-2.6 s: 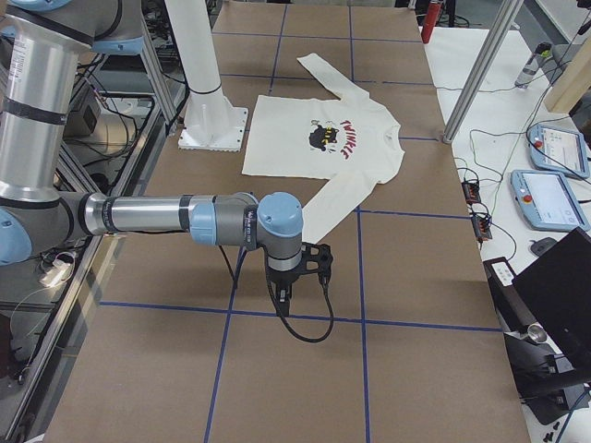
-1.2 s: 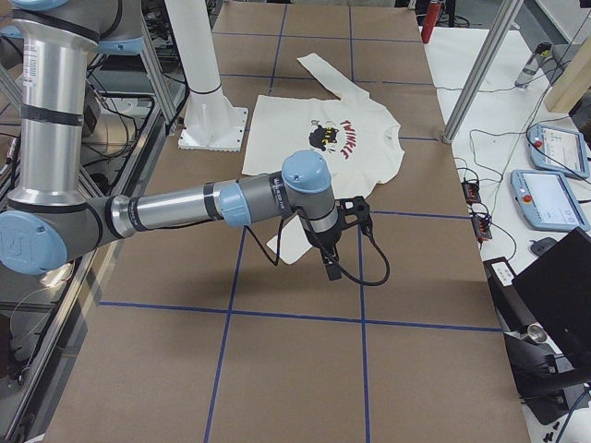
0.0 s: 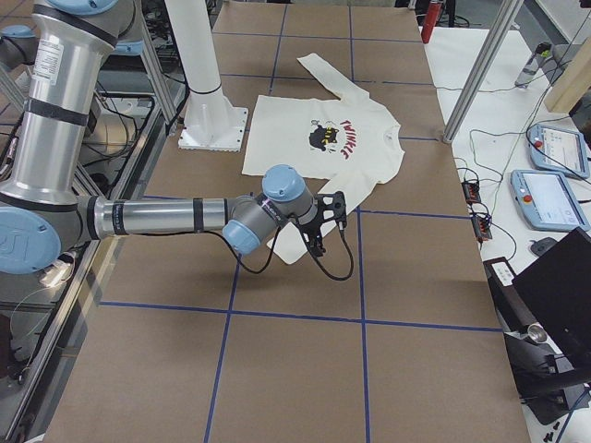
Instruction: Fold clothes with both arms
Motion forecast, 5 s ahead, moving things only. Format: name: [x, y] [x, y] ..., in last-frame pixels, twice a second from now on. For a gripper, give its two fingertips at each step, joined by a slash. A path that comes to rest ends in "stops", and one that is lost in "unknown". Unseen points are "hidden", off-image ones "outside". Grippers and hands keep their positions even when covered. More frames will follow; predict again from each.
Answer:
robot's right gripper: [321, 222]/[322, 250] [312, 233]/[312, 250] [302, 245]/[302, 263] [291, 255]/[291, 269] [288, 259]/[288, 269] [289, 261]/[289, 261] [293, 250]/[293, 250] [307, 225]/[307, 225] [338, 176]/[338, 176] [359, 113]/[359, 113] [369, 84]/[369, 84]

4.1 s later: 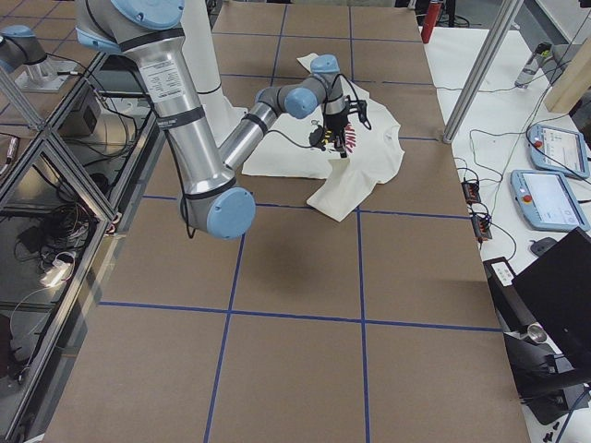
robot's left gripper: outside outside outside outside outside outside outside [339, 3]/[329, 10] [325, 32]/[316, 39] [313, 45]/[304, 53] [308, 50]/[300, 57]
robot's right gripper: [344, 157]/[344, 157] [367, 98]/[367, 98] [365, 82]/[365, 82] [356, 73]/[356, 73] [357, 70]/[355, 78] [369, 64]/[364, 78] [385, 76]/[382, 91] [391, 119]/[395, 138] [371, 184]/[381, 207] [353, 208]/[362, 234] [349, 213]/[358, 239]

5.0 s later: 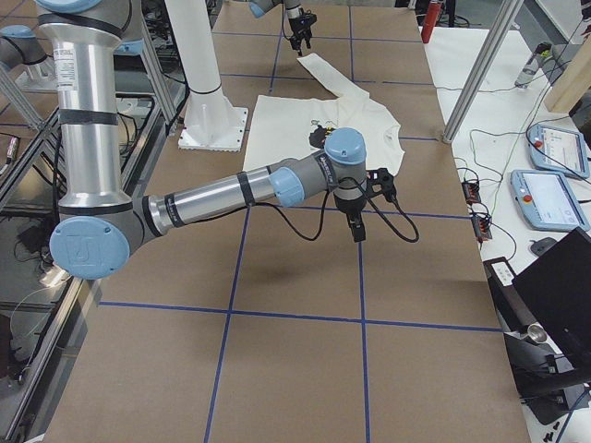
robot's left gripper: [309, 49]/[300, 57] [306, 53]/[298, 60] [305, 55]/[298, 61] [304, 56]/[297, 62] [303, 57]/[297, 63] [301, 60]/[300, 61] [313, 58]/[313, 59] [344, 56]/[344, 57] [367, 63]/[367, 64] [354, 98]/[353, 99] [341, 124]/[340, 125]
robot's right gripper: [349, 212]/[358, 239] [348, 215]/[357, 242] [346, 218]/[354, 245] [346, 218]/[354, 245] [347, 219]/[354, 246] [347, 219]/[354, 246] [342, 228]/[349, 255] [333, 244]/[338, 272] stops

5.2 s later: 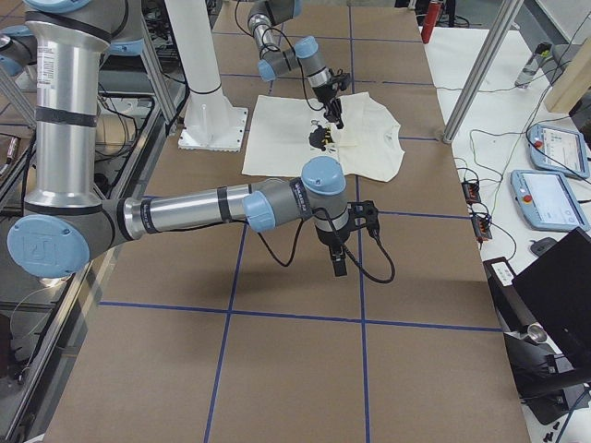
robot's left gripper: [342, 128]/[341, 129] [343, 128]/[340, 133] [342, 102]/[334, 112] [350, 67]/[339, 77] [351, 46]/[342, 55] [350, 38]/[341, 46] stops
robot's right gripper: [337, 244]/[341, 273] [338, 241]/[344, 270] [351, 213]/[360, 239] [360, 164]/[366, 185] [348, 128]/[351, 142] [349, 121]/[350, 131] [346, 121]/[346, 128] [344, 128]/[344, 133] [342, 132]/[343, 137] stops

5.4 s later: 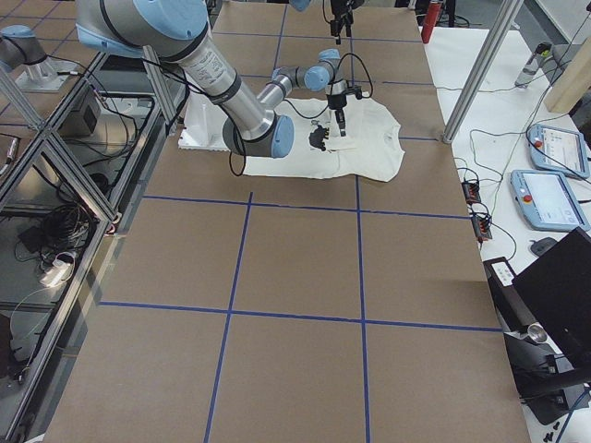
robot's left gripper: [348, 38]/[338, 45] [348, 38]/[338, 45] [348, 38]/[338, 45] [348, 38]/[338, 46] [348, 39]/[338, 46] [337, 43]/[328, 49] [300, 61]/[296, 66] [269, 84]/[270, 88] [264, 92]/[264, 96] stops
robot's right gripper: [343, 136]/[343, 137] [346, 151]/[347, 151] [350, 159]/[350, 159] [352, 162]/[352, 162] [351, 148]/[355, 157] [323, 138]/[322, 154] [290, 129]/[284, 149] [271, 129]/[263, 149] stops

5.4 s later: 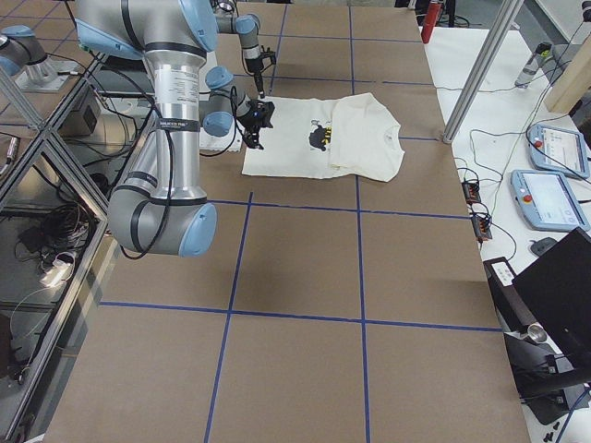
robot's left gripper: [263, 95]/[263, 99] [262, 95]/[262, 99] [261, 96]/[261, 99] [260, 97]/[260, 99] [260, 98]/[260, 98] [260, 96]/[260, 96] [263, 92]/[263, 92] [267, 91]/[267, 91] stops
robot's right gripper: [271, 129]/[263, 149] [271, 129]/[263, 149] [271, 129]/[263, 149] [271, 129]/[263, 149] [271, 130]/[263, 149] [269, 137]/[260, 155] [260, 153]/[250, 168] [251, 162]/[242, 174] [248, 168]/[241, 178] [247, 168]/[241, 177] [246, 170]/[244, 173]

